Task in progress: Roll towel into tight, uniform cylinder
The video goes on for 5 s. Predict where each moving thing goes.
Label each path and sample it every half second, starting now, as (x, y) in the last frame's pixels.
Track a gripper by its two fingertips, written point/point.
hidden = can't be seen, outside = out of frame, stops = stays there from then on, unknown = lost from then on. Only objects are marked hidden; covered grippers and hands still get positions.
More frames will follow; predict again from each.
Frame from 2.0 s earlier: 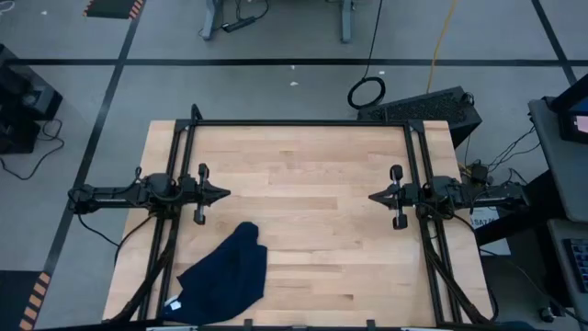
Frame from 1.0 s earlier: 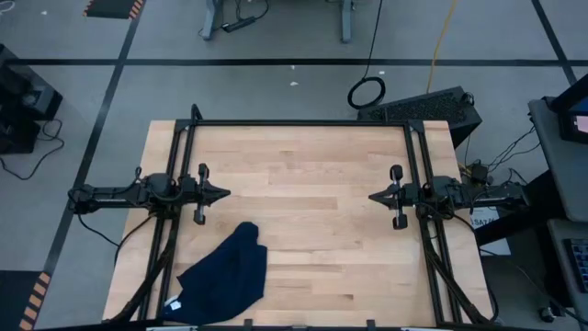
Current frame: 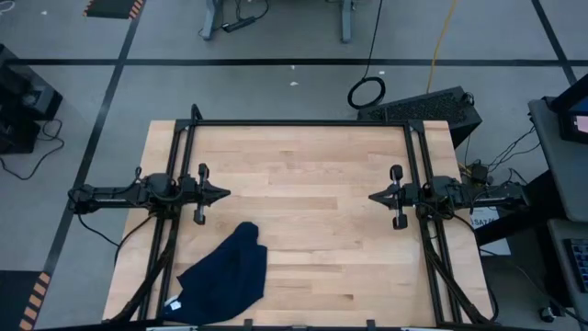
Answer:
robot's left gripper: (231, 194)/(231, 194) (231, 194)/(231, 194) (229, 190)/(229, 190) (218, 175)/(218, 175) (219, 165)/(219, 165) (241, 191)/(241, 192) (242, 200)/(246, 208) (239, 209)/(241, 217) (238, 216)/(241, 224) (241, 221)/(246, 238) (254, 229)/(254, 230)
robot's right gripper: (369, 197)/(369, 197) (369, 197)/(369, 197) (369, 197)/(369, 197) (369, 196)/(369, 196) (369, 196)/(369, 196) (369, 191)/(369, 191) (383, 169)/(383, 169) (366, 182)/(366, 182) (346, 200)/(346, 200) (335, 206)/(335, 206) (323, 210)/(323, 210)

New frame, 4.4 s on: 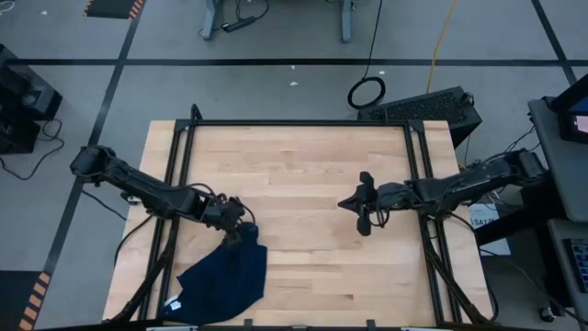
navy blue towel: (223, 280) (225, 278) (245, 257) (264, 236) (271, 225) (273, 224) (273, 223) (274, 222) (284, 224) (294, 227) (295, 228)
robot's left gripper: (239, 219)/(244, 234) (250, 232)/(250, 233) (269, 208)/(269, 209) (278, 201)/(278, 201) (276, 192)/(276, 192) (276, 191)/(277, 192) (276, 189)/(277, 190) (276, 189)/(276, 190) (270, 191)/(274, 204) (294, 191)/(299, 209) (323, 208)/(323, 225)
robot's right gripper: (337, 205)/(337, 205) (326, 209)/(326, 209) (309, 217)/(309, 216) (289, 217)/(290, 207) (307, 219)/(308, 217) (338, 225)/(338, 223) (318, 235)/(322, 223) (318, 227)/(318, 226) (336, 215)/(336, 215) (338, 219)/(338, 219) (347, 234)/(347, 234)

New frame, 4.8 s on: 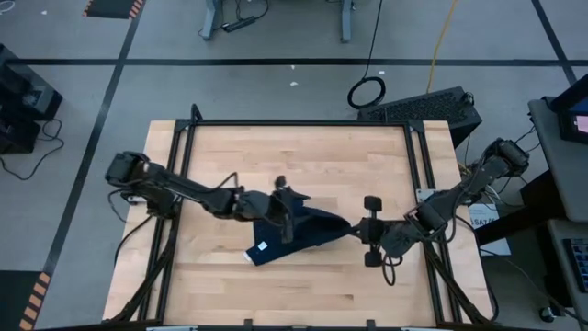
navy blue towel: (296, 230) (295, 225) (294, 221) (293, 216) (296, 219) (299, 221) (301, 223) (301, 224) (301, 224) (306, 237) (311, 249)
robot's left gripper: (312, 199)/(315, 216) (318, 207)/(318, 223) (318, 208)/(318, 209) (301, 190)/(301, 190) (280, 191)/(280, 192) (293, 205)/(293, 209) (272, 222)/(273, 233) (272, 220)/(274, 232) (279, 223)/(280, 234) (275, 231)/(275, 232) (264, 224)/(264, 224)
robot's right gripper: (345, 232)/(345, 232) (348, 233)/(348, 233) (347, 229)/(347, 229) (339, 202)/(339, 202) (335, 197)/(335, 197) (338, 198)/(338, 198) (338, 199)/(338, 199) (337, 200)/(337, 200) (338, 200)/(338, 200) (342, 201)/(342, 201) (354, 214)/(354, 214)

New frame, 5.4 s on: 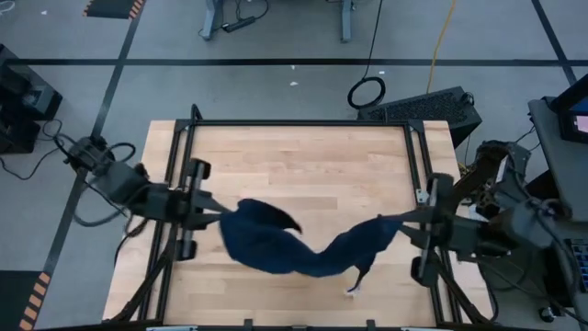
navy blue towel: (306, 246) (316, 216) (320, 199) (307, 213) (294, 233) (311, 219) (311, 211) (311, 211) (312, 213) (313, 217) (314, 222)
robot's left gripper: (233, 215)/(233, 215) (251, 152)/(251, 153) (269, 179)/(269, 180) (260, 241)/(260, 241) (253, 157)/(253, 157) (256, 161)/(256, 161) (261, 163)/(261, 164) (262, 166)/(262, 166) (264, 173)/(264, 174) (262, 192)/(262, 192) (260, 206)/(260, 206)
robot's right gripper: (383, 217)/(383, 217) (382, 170)/(382, 170) (374, 172)/(374, 172) (348, 216)/(348, 216) (359, 177)/(359, 177) (359, 170)/(359, 170) (354, 169)/(354, 169) (357, 167)/(357, 167) (355, 171)/(355, 171) (361, 191)/(361, 191) (377, 203)/(377, 203)

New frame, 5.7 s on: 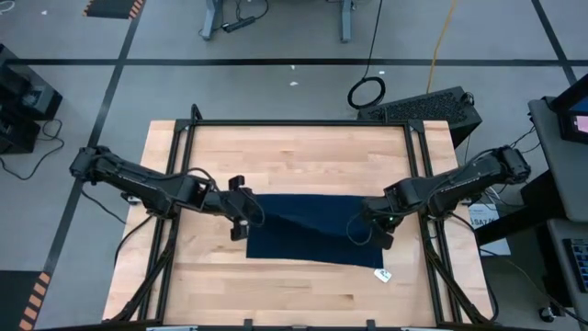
navy blue towel: (315, 229) (315, 231) (317, 234) (318, 236) (320, 237) (321, 238) (321, 238) (323, 239) stops
robot's left gripper: (259, 210)/(259, 210) (255, 220)/(255, 220) (255, 229)/(255, 229) (260, 232)/(260, 232) (265, 242)/(265, 242) (265, 243)/(265, 243) (265, 242)/(265, 243) (265, 242)/(265, 243) (269, 246)/(268, 246) (263, 253)/(262, 257) (260, 251)/(258, 267)
robot's right gripper: (380, 230)/(380, 230) (381, 244)/(381, 244) (378, 253)/(378, 253) (385, 263)/(386, 261) (383, 268)/(384, 256) (386, 295)/(385, 284) (384, 282)/(384, 273) (390, 278)/(390, 278) stops

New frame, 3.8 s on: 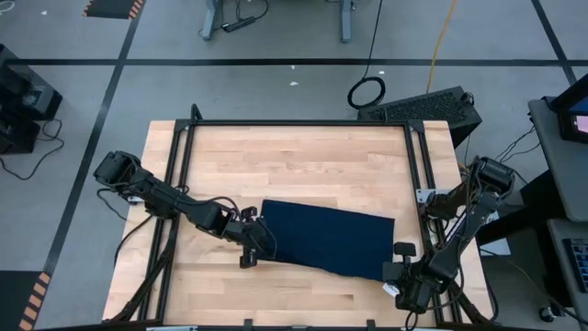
navy blue towel: (326, 240) (326, 240) (326, 241) (326, 241) (326, 241) (326, 241) (325, 241) (324, 241) (323, 239) (321, 235) (318, 231)
robot's left gripper: (266, 243)/(266, 243) (264, 253)/(264, 253) (261, 249)/(260, 263) (256, 253)/(255, 270) (254, 256)/(253, 264) (252, 260)/(251, 260) (255, 238)/(255, 239) (263, 204)/(263, 205) (259, 237)/(259, 237) (263, 207)/(263, 208) (253, 177)/(253, 177)
robot's right gripper: (392, 279)/(392, 279) (392, 280)/(392, 280) (392, 280)/(392, 280) (392, 281)/(392, 280) (392, 281)/(392, 280) (392, 280)/(392, 280) (393, 269)/(393, 269) (403, 230)/(403, 230) (406, 245)/(406, 245) (397, 223)/(397, 223) (388, 195)/(388, 195)

